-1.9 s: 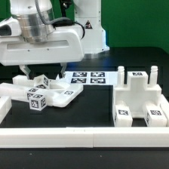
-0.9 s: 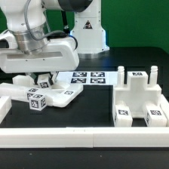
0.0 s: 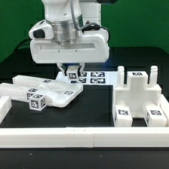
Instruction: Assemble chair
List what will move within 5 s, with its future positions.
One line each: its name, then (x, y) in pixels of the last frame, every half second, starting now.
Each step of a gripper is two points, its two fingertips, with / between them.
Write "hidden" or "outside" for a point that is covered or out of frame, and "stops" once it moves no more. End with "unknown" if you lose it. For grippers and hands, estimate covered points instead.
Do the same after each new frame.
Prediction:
white cube nut: (73, 73) (85, 76) (92, 82) stops
gripper: (69, 75)/(78, 75) (80, 76)/(90, 76) (88, 84)/(97, 84) (79, 79)/(100, 79) (63, 71)/(87, 69) (42, 76)/(67, 74) (34, 80)/(61, 77) (23, 90)/(50, 88) (20, 96)/(46, 95) (25, 101)/(50, 102) (31, 101)/(44, 102)

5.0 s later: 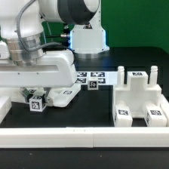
white cube nut: (37, 104) (47, 93) (57, 85) (68, 82) (78, 80) (91, 77) (105, 73) (89, 68) (82, 68) (71, 76) (72, 79)
gripper: (31, 101)/(44, 102) (46, 86)/(58, 85) (50, 84)/(62, 83) (64, 76)/(75, 75) (76, 76)/(87, 76) (79, 77)/(90, 77) (103, 71)/(113, 71) (84, 66)/(94, 65) (80, 67)/(90, 67) (61, 76)/(71, 75) (69, 78)/(79, 78)

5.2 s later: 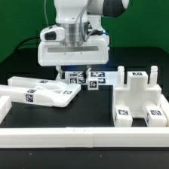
white chair backrest: (40, 92) (40, 92) (40, 92) (40, 92) (40, 92) (41, 89) (44, 82) (47, 75) (53, 73) (49, 80) (46, 88)
gripper: (67, 78)/(80, 78) (54, 67)/(76, 63) (48, 67)/(66, 62) (31, 80)/(43, 73) (28, 83)/(40, 75) (28, 87)/(36, 82) (27, 83)/(32, 80) (30, 68)/(32, 65) (39, 70)/(36, 66) (40, 73)/(33, 70) (35, 84)/(23, 81)

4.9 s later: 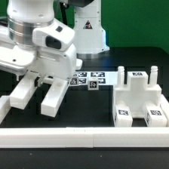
white chair backrest: (45, 86) (47, 94) (48, 100) (47, 101) (46, 102) stops
gripper: (34, 84)/(23, 80) (34, 85)/(22, 82) (37, 102)/(25, 99) (40, 101)/(14, 93) (32, 93)/(14, 78) (22, 92)/(20, 75) (17, 93)/(27, 76) (14, 92)/(38, 79) (14, 90)/(43, 84) (10, 93)/(40, 87) (14, 92)/(44, 87)

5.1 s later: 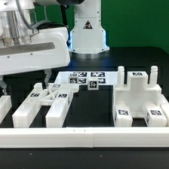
white chair backrest: (46, 102) (46, 102) (46, 102) (46, 102) (46, 102) (46, 102) (47, 102) (48, 98) (47, 90) (46, 78) (56, 62)
gripper: (12, 93)/(42, 88) (3, 94)/(33, 92) outside/(22, 93) (9, 92)/(40, 92) (14, 99)/(44, 99) (15, 103)/(44, 103) (16, 107)/(44, 107) (22, 111)/(45, 110) (28, 111)/(40, 110) (26, 92)/(38, 91) (36, 71)/(49, 69)

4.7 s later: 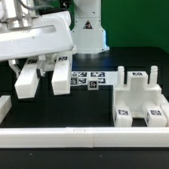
white chair backrest: (46, 68) (63, 59) (53, 45) (52, 43) (44, 49) (44, 52) (45, 52) (48, 55) (47, 58) (42, 58) (38, 53)
gripper: (25, 80)/(38, 79) (45, 72)/(57, 70) (39, 65)/(51, 61) (38, 64)/(49, 60) (23, 68)/(35, 62) (28, 72)/(39, 66) (31, 65)/(41, 60) (33, 73)/(44, 68) (36, 78)/(47, 72) (20, 75)/(32, 71) (16, 73)/(28, 72)

